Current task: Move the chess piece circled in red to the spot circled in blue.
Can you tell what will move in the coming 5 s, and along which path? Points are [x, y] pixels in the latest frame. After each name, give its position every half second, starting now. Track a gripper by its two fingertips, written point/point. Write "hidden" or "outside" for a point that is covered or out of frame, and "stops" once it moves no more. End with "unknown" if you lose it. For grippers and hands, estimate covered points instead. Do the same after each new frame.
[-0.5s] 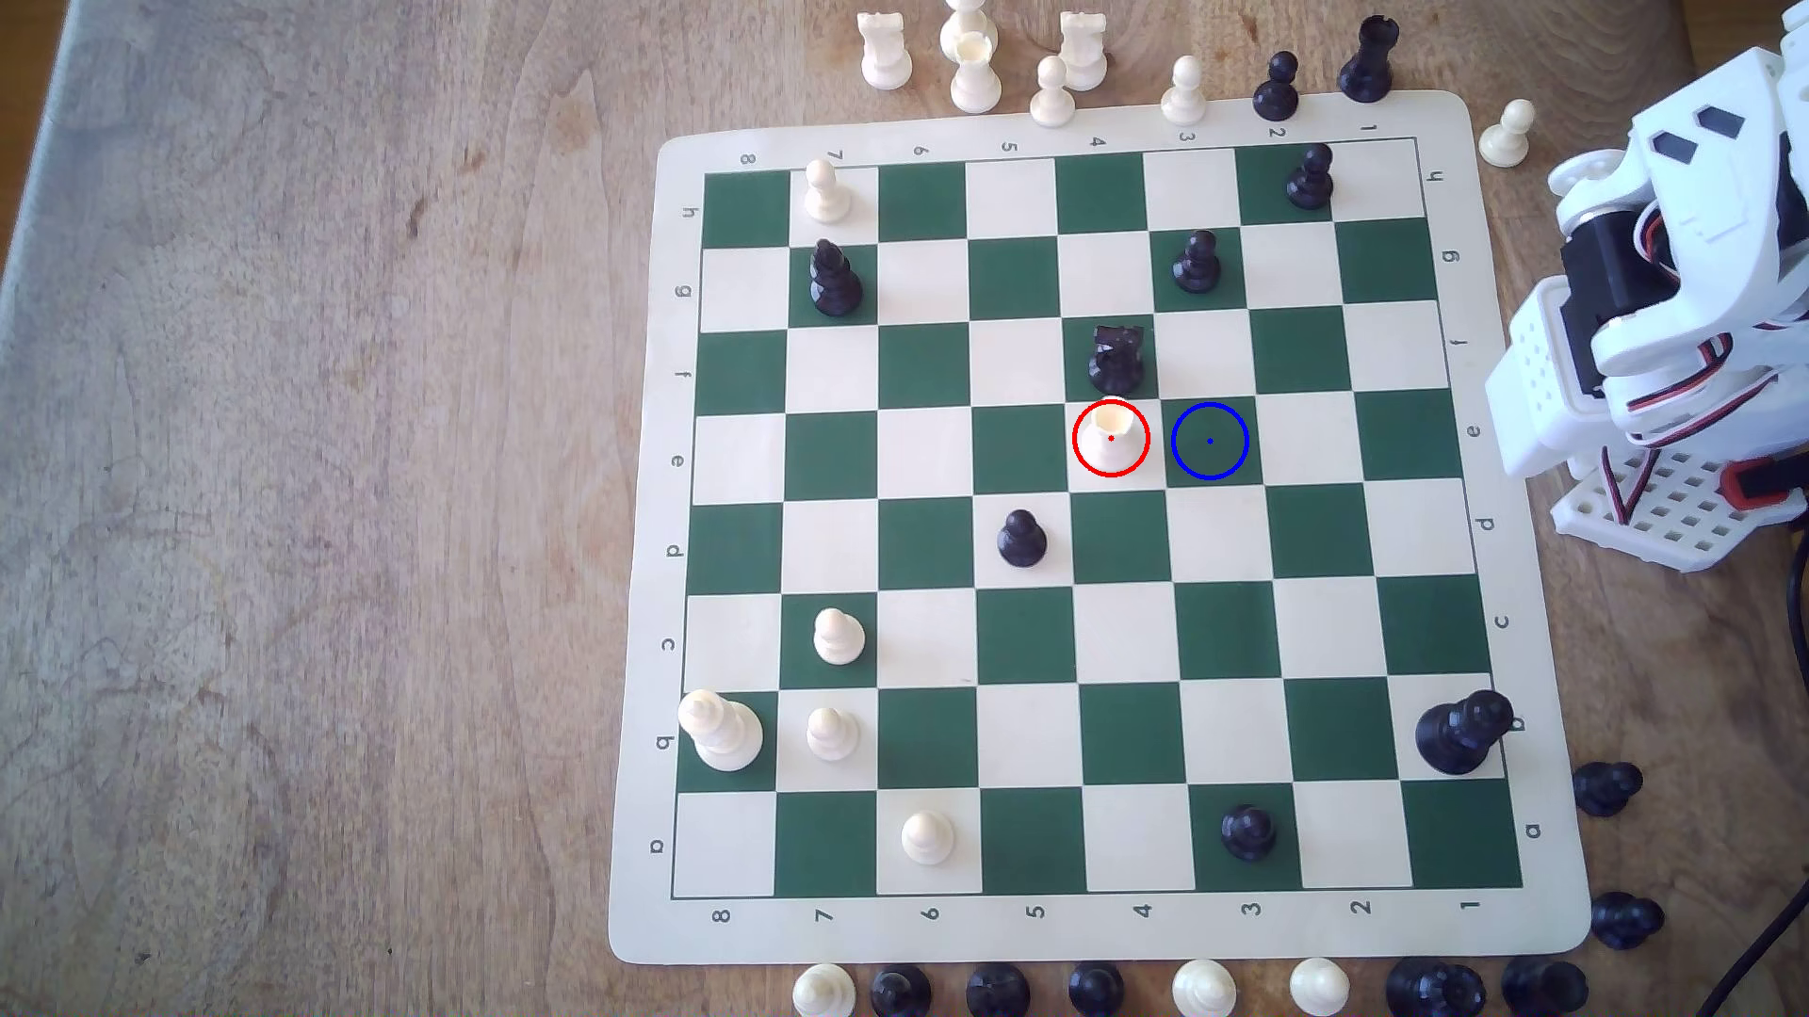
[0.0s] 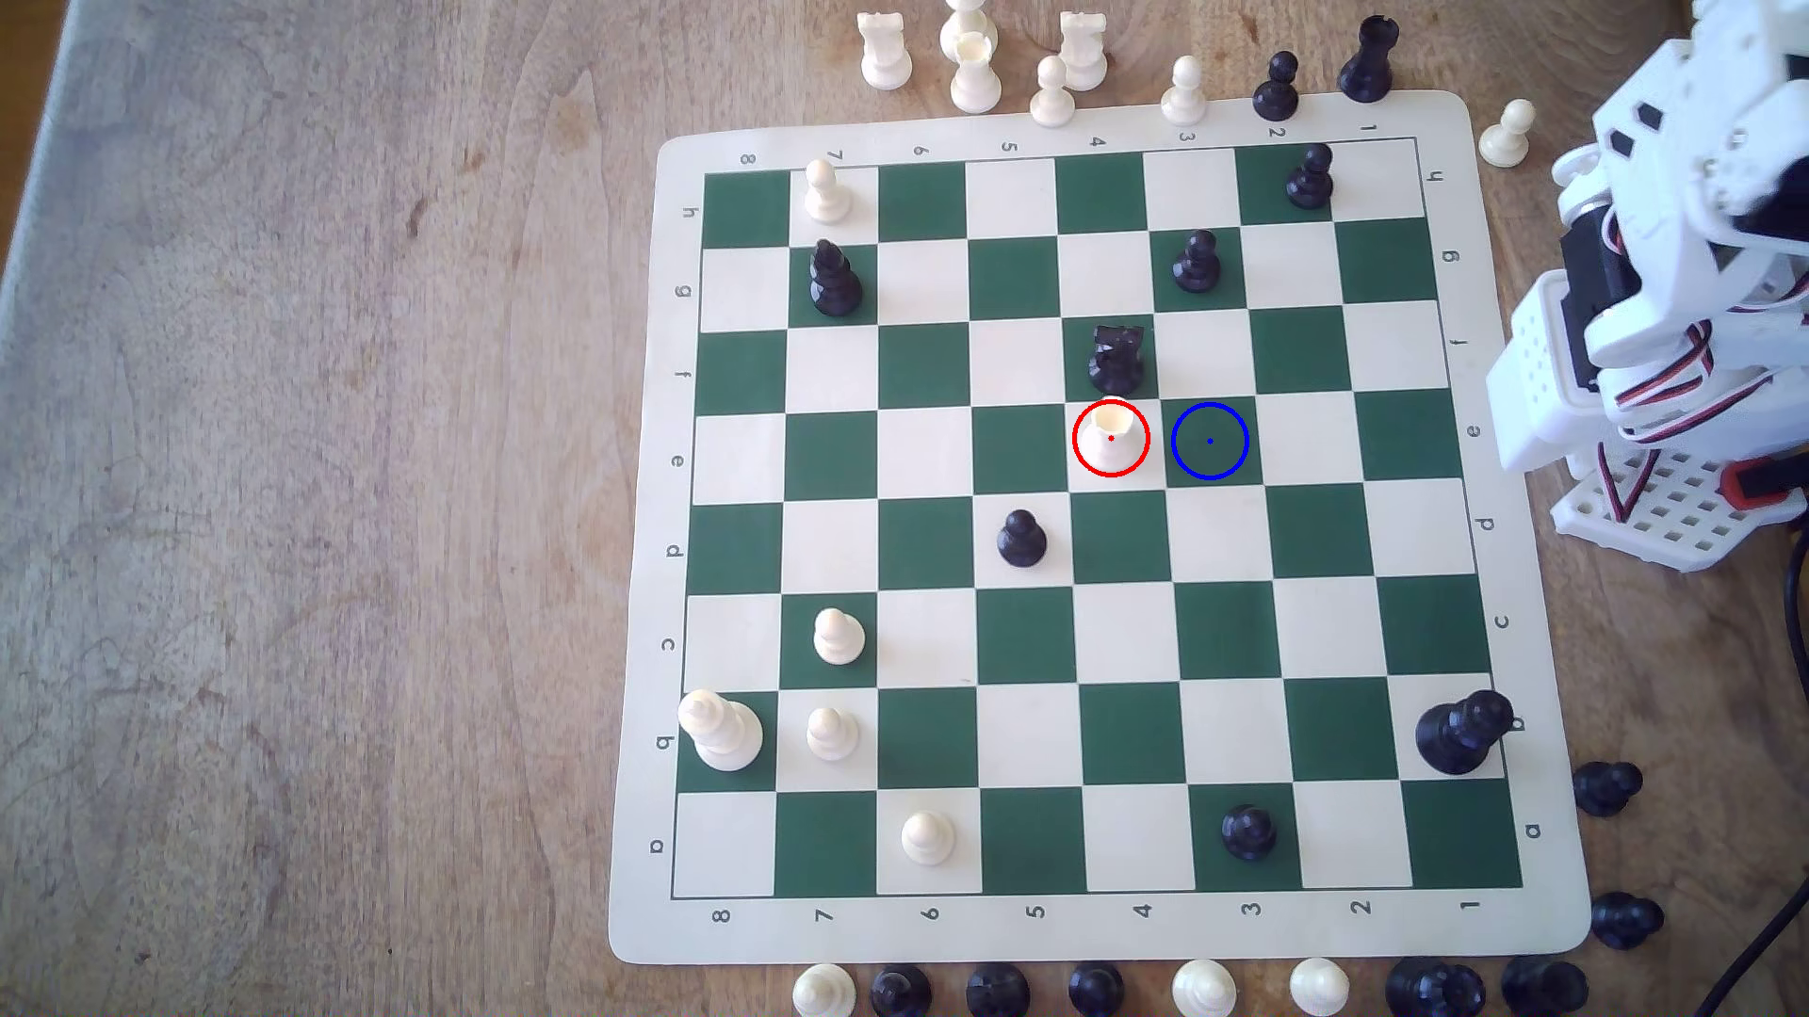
gripper: outside [1267, 7]/[1268, 7] [1128, 189]/[1128, 188] [1136, 313]/[1136, 303] [1138, 372]/[1139, 343] [1117, 408]/[1119, 365] [1097, 415]/[1101, 370] [1094, 429]/[1097, 396] [1101, 447]/[1103, 415] [1103, 448]/[1104, 414] [1118, 452]/[1119, 428]

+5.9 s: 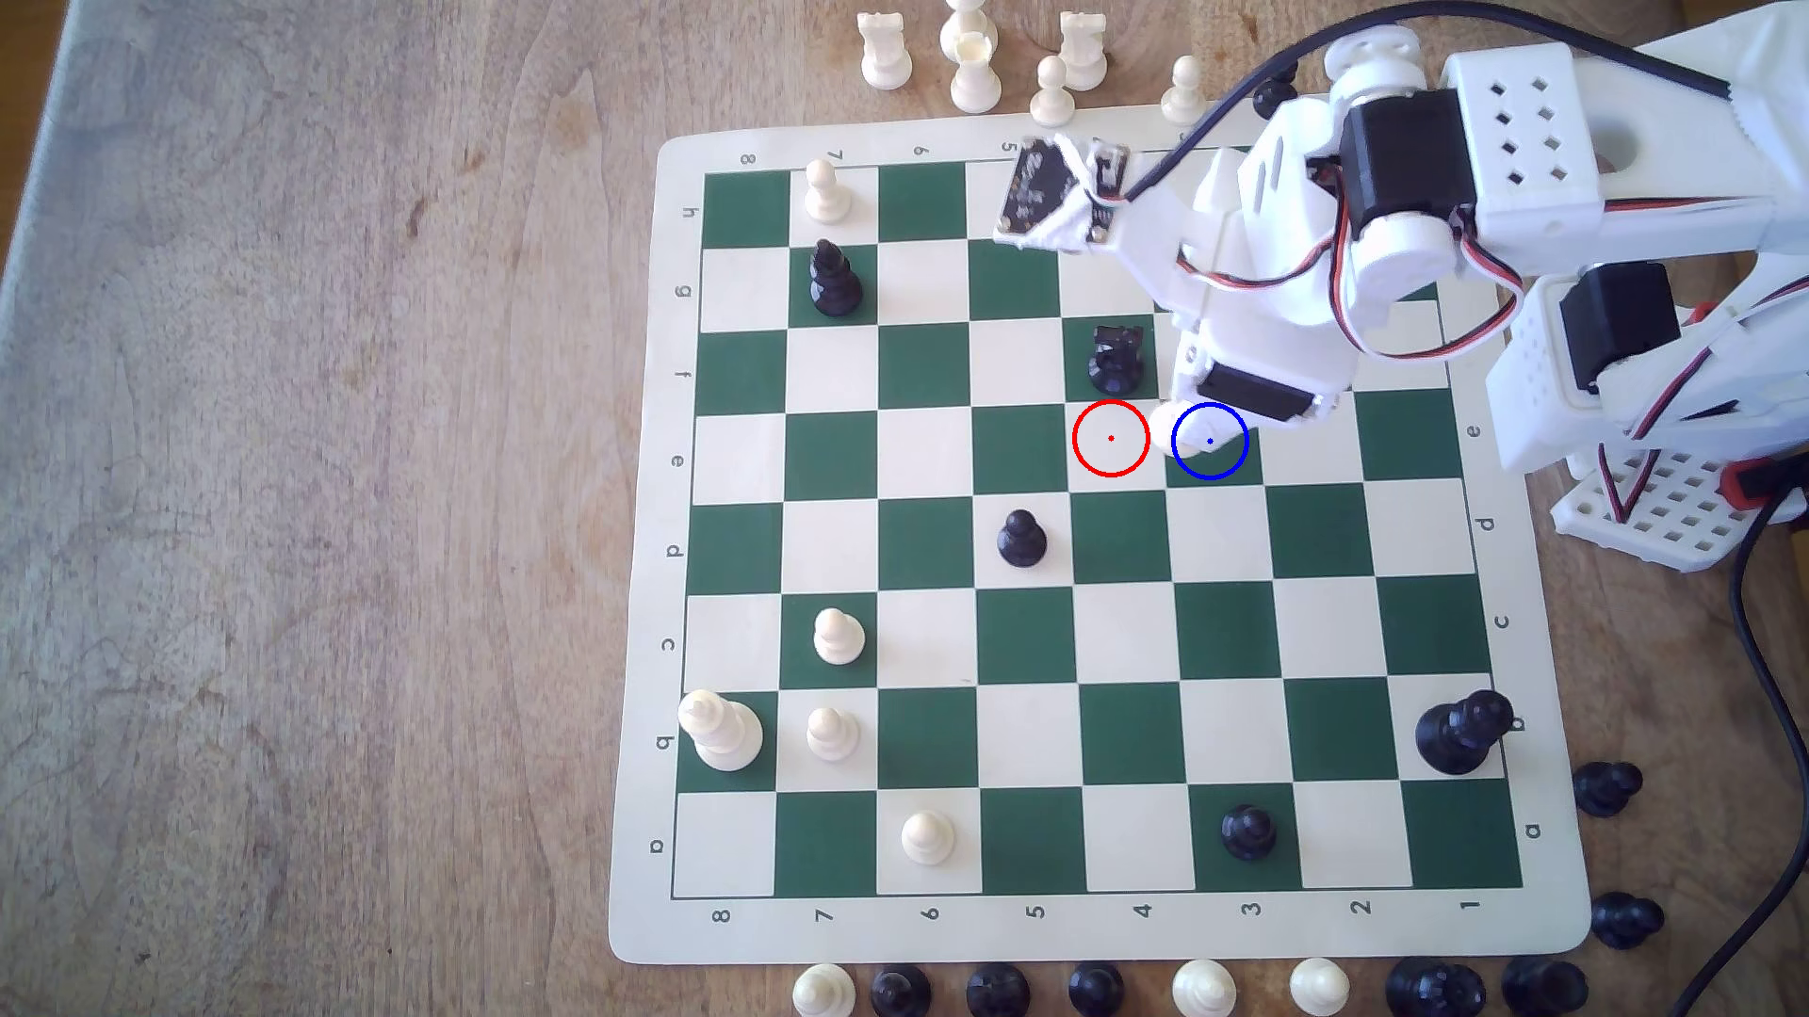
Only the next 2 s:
gripper: [1182, 429]/[1182, 404] [1208, 447]/[1208, 423] [1218, 443]/[1218, 419] [1210, 444]/[1210, 421] [1204, 448]/[1204, 401]

